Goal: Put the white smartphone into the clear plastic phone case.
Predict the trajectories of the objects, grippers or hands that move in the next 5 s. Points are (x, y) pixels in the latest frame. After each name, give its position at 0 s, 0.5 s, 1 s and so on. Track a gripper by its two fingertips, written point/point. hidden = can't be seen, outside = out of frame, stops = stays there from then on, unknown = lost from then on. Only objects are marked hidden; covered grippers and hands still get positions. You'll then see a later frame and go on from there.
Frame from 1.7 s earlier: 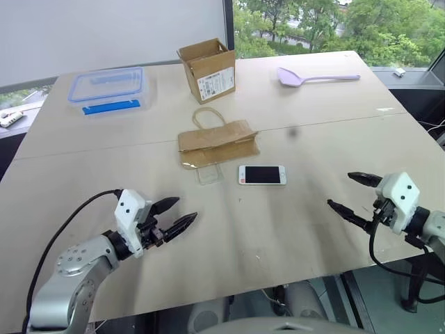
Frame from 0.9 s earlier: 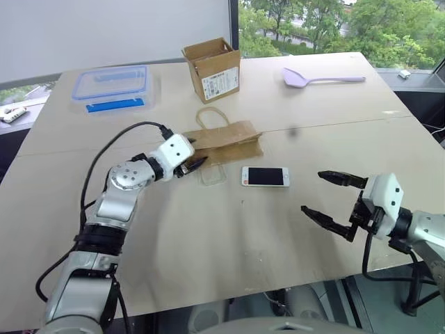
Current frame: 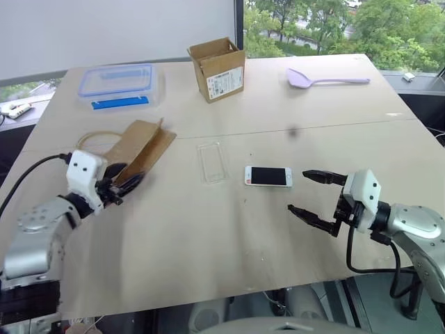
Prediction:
brown paper bag: (130, 154) (129, 156) (129, 157) (126, 158) (122, 159) (126, 157) (130, 156) (126, 157) (122, 159) (122, 159) (116, 163)
clear plastic phone case: (212, 164) (208, 164) (205, 164) (200, 177) (207, 198) (230, 201) (242, 194) (250, 185) (251, 185) (250, 185) (246, 186)
white smartphone: (268, 176) (268, 176) (268, 176) (267, 176) (265, 176) (267, 176) (271, 172) (272, 165) (270, 164) (269, 164) (263, 164)
left gripper: (128, 164)/(145, 173) (158, 170)/(169, 176) (188, 175)/(193, 180) (208, 189)/(209, 192) (225, 206)/(226, 209) (252, 208)/(252, 211) (263, 203)/(264, 207) (269, 190)/(271, 199) (264, 168)/(270, 200) (223, 161)/(238, 190) (203, 175)/(220, 203)
right gripper: (302, 173)/(287, 206) (307, 174)/(289, 206) (311, 175)/(291, 207) (311, 175)/(290, 206) (307, 173)/(287, 204) (308, 172)/(289, 202) (309, 171)/(290, 201) (312, 171)/(292, 200) (306, 159)/(291, 187) (285, 153)/(279, 179) (276, 153)/(272, 174)

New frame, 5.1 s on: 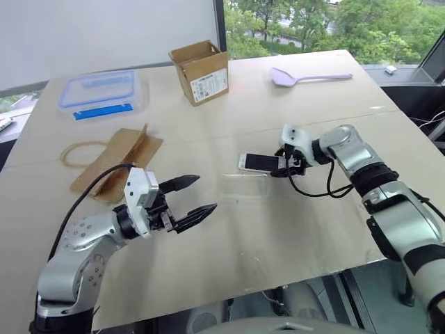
white smartphone: (261, 164) (259, 148) (256, 167) (254, 183) (254, 184) (254, 184) (254, 184) stops
left gripper: (200, 177)/(218, 205) (192, 180)/(210, 202) (192, 175)/(210, 198) (191, 172)/(210, 194) (194, 180)/(207, 194) (197, 188)/(203, 195) (199, 192)/(202, 195) stops
right gripper: (275, 154)/(270, 174) (274, 140)/(270, 162) (270, 160)/(267, 180) (268, 175)/(264, 196) (254, 175)/(252, 188) (241, 174)/(240, 180) (231, 180)/(231, 183) (224, 174)/(224, 176) (227, 159)/(227, 162) (234, 172)/(234, 175) (240, 184)/(240, 187)

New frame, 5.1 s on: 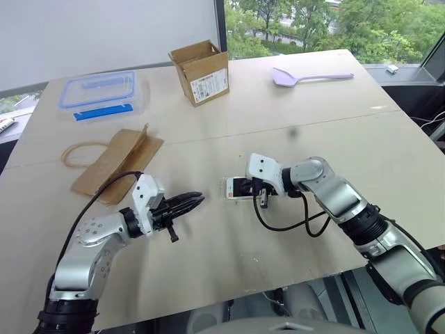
white smartphone: (252, 187) (255, 186) (255, 186) (251, 185) (247, 184) (243, 184) stops
left gripper: (202, 193)/(205, 197) (210, 193)/(212, 196) (213, 196)/(214, 198) (212, 191)/(214, 194) (212, 187)/(214, 190) (214, 181)/(216, 184) (218, 181)/(220, 183) (222, 180)/(224, 183) (226, 179)/(228, 182) (228, 181)/(230, 184) (231, 183)/(233, 186)
right gripper: (241, 186)/(241, 189) (274, 178)/(274, 181) (282, 183)/(282, 186) (277, 184)/(277, 186) (272, 184)/(272, 187) (269, 184)/(269, 187) (270, 181)/(270, 183) (272, 177)/(272, 180) (269, 177)/(269, 180) (264, 179)/(264, 183) (259, 182)/(259, 185)

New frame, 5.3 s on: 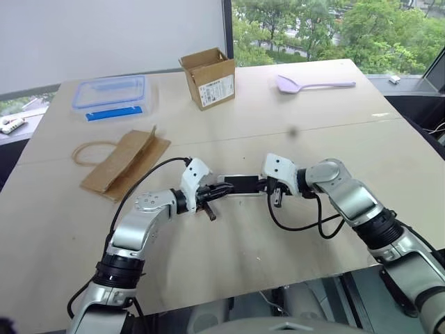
left gripper: (232, 184)/(234, 187) (232, 185)/(234, 188) (231, 185)/(233, 188) (230, 186)/(232, 189) (231, 185)/(233, 188) (233, 182)/(235, 185) (230, 177)/(231, 180) (218, 175)/(220, 178) (211, 180)/(212, 182) (214, 180)/(216, 183) (224, 182)/(226, 184)
right gripper: (256, 183)/(256, 186) (254, 184)/(254, 187) (252, 186)/(252, 189) (250, 185)/(250, 188) (258, 184)/(258, 186) (272, 181)/(272, 184) (271, 177)/(271, 180) (268, 180)/(268, 183) (266, 184)/(266, 186) (267, 182)/(267, 185) (269, 176)/(269, 179)

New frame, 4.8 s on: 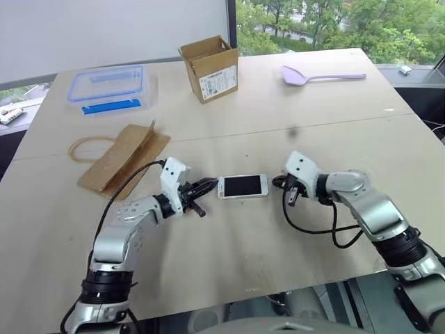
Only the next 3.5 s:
brown paper bag: (122, 160) (120, 161) (121, 161) (125, 164) (126, 168) (126, 168) (124, 168) (120, 164)
left gripper: (217, 179)/(218, 182) (231, 185)/(233, 188) (229, 187)/(232, 191) (230, 190)/(232, 193) (229, 192)/(231, 195) (232, 193)/(233, 196) (232, 193)/(234, 196) (229, 176)/(235, 182)
right gripper: (272, 180)/(272, 183) (265, 173)/(265, 176) (255, 179)/(255, 182) (254, 184)/(254, 186) (253, 187)/(253, 190) (255, 196)/(255, 198) (253, 187)/(253, 190) (272, 176)/(264, 186)

